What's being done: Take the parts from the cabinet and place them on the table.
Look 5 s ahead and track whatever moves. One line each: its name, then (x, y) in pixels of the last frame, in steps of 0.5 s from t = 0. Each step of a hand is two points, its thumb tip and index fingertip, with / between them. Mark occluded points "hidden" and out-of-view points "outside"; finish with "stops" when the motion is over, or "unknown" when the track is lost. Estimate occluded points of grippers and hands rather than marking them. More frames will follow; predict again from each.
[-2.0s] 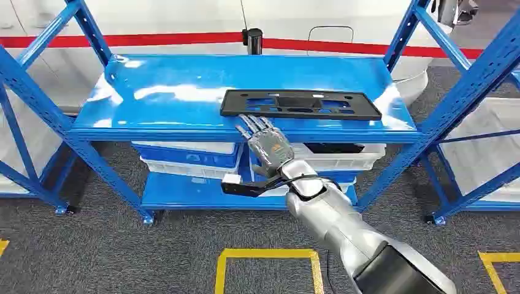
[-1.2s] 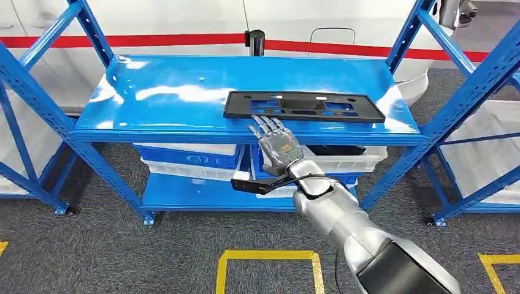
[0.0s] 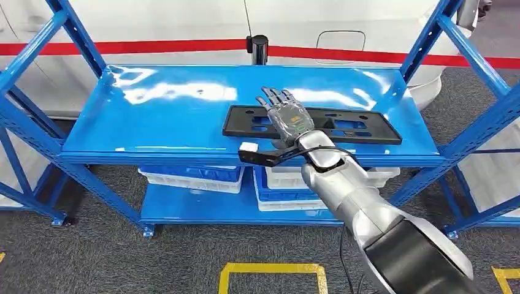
black license plate holder: (311, 125) (312, 124) (311, 112) (306, 85) (301, 58) (307, 63) (313, 68) (318, 71) (317, 65) (314, 71) (302, 69)
five-fingered robot hand: (274, 143)/(257, 98) (269, 143)/(258, 115) (268, 132)/(261, 113) (270, 106)/(267, 86) (273, 80)/(273, 59) (278, 85)/(278, 66) (283, 90)/(283, 72) (288, 94)/(288, 77) (289, 96)/(289, 79) (288, 97)/(290, 80) (284, 97)/(285, 80)

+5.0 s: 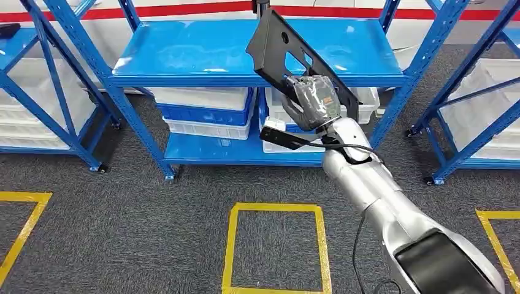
black license plate holder: (302, 69) (301, 64) (296, 61) (292, 58) (290, 57) (288, 56) (288, 55) (286, 53) (285, 57) (285, 59) (288, 61)
five-fingered robot hand: (284, 97)/(285, 80) (285, 94)/(286, 76) (280, 91)/(282, 73) (277, 88)/(279, 69) (272, 86)/(274, 67) (267, 86)/(270, 67) (266, 85)/(269, 67) (264, 84)/(267, 64) (262, 85)/(265, 67) (265, 89)/(267, 71) (266, 91)/(268, 73)

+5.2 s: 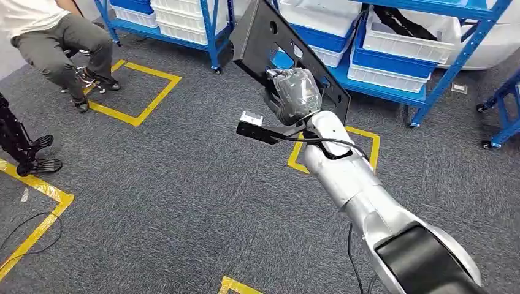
black license plate holder: (290, 62) (289, 62) (294, 65) (287, 64) (286, 63) (292, 65) (298, 66) (300, 62) (301, 57) (280, 60) (259, 62)
five-fingered robot hand: (266, 92)/(268, 73) (266, 92)/(268, 74) (268, 94)/(271, 76) (268, 95)/(271, 77) (266, 94)/(268, 76) (271, 95)/(273, 76) (274, 94)/(276, 76) (277, 90)/(278, 71) (281, 85)/(283, 66) (260, 85)/(258, 66) (239, 85)/(232, 66)

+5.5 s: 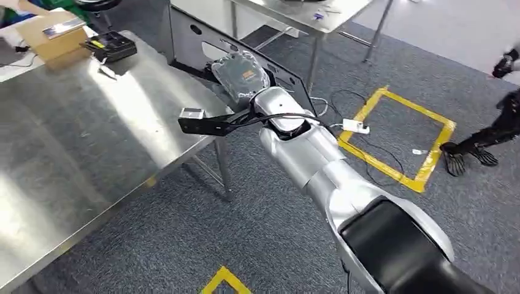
black license plate holder: (237, 65) (234, 97) (236, 115) (239, 113) (246, 108) (253, 87) (255, 71) (259, 66) (262, 63) (267, 64) (268, 73)
five-fingered robot hand: (218, 85)/(207, 66) (220, 90)/(211, 71) (228, 91)/(222, 71) (233, 90)/(226, 70) (240, 79)/(236, 57) (246, 53)/(241, 28) (250, 38)/(242, 10) (255, 34)/(246, 4) (262, 34)/(253, 4) (269, 36)/(263, 8) (263, 47)/(261, 4)

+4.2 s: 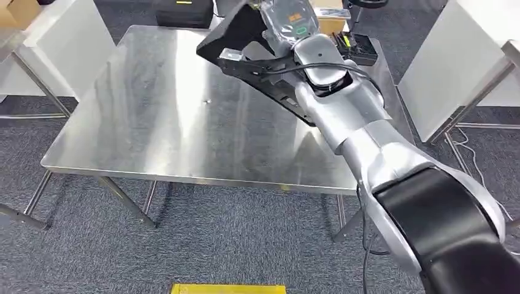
black license plate holder: (264, 63) (270, 65) (266, 79) (262, 85) (280, 89) (275, 111) (272, 119) (272, 119) (270, 117) (266, 115) (273, 102)
five-fingered robot hand: (265, 35)/(258, 6) (272, 37)/(266, 10) (258, 54)/(257, 0) (246, 61)/(257, 2) (272, 65)/(281, 24) (294, 73)/(301, 48) (303, 77)/(309, 60) (301, 73)/(311, 53) (299, 67)/(314, 44) (301, 65)/(316, 40) (304, 64)/(319, 38)

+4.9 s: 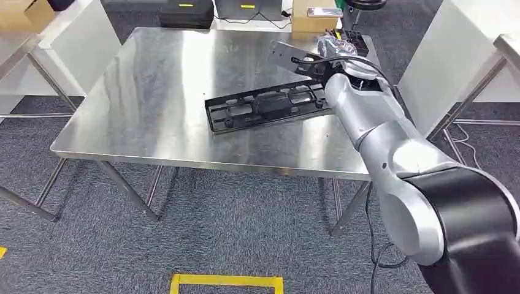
black license plate holder: (272, 106) (275, 90) (279, 78) (284, 65) (291, 50) (299, 36) (285, 26) (188, 21) (7, 49) hidden hidden
five-fingered robot hand: (302, 63)/(317, 37) (312, 67)/(327, 38) (313, 65)/(328, 35) (313, 99)/(327, 75) (314, 138)/(326, 119) (319, 174)/(331, 158) (323, 255)/(336, 240) outside outside outside outside
human hand on the left: outside outside outside outside outside (113, 7)/(109, 10) (110, 19)/(106, 24) (103, 24)/(99, 28) outside outside outside
human hand on the right: outside outside outside outside outside (218, 15)/(230, 17) (245, 31)/(252, 28) outside (11, 76)/(22, 86) outside outside

